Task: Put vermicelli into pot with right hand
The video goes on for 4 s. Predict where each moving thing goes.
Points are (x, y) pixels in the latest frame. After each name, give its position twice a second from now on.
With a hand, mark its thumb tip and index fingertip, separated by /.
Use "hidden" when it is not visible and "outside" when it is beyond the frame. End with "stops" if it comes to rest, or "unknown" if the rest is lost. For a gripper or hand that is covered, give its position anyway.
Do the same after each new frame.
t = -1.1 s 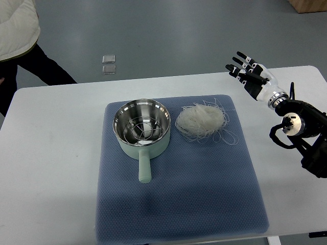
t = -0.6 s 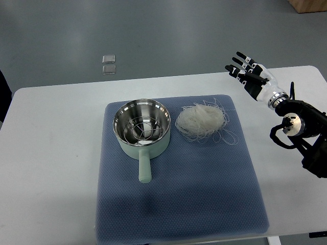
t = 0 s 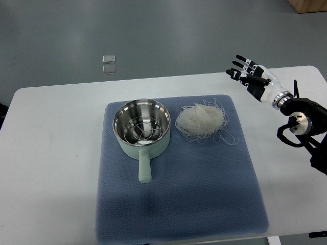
white vermicelli bundle: (201, 120) (201, 120) (201, 120) (200, 122) (199, 121) (196, 92) (179, 88) (156, 109) (138, 125)
black and white robot hand: (227, 72)/(237, 57) (221, 94)/(219, 72) (214, 116)/(201, 88) (208, 130)/(190, 101) (204, 130)/(190, 105) (197, 93)/(190, 70) (189, 75)/(181, 46) (184, 75)/(172, 42) (191, 73)/(183, 40)

